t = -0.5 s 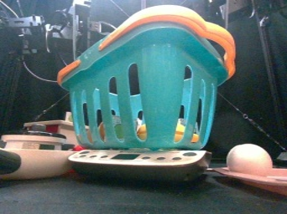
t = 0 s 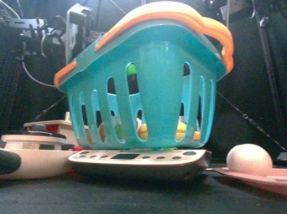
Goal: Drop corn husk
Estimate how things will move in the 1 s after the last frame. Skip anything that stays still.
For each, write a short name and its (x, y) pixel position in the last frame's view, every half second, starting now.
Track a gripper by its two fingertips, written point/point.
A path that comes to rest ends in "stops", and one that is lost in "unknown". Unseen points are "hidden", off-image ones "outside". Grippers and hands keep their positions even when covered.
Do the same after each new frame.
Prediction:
teal basket with orange handles: (143, 79) (148, 75) (151, 75)
robot gripper: (131, 78)/(139, 65) (132, 81)/(143, 64) (134, 80)/(145, 63)

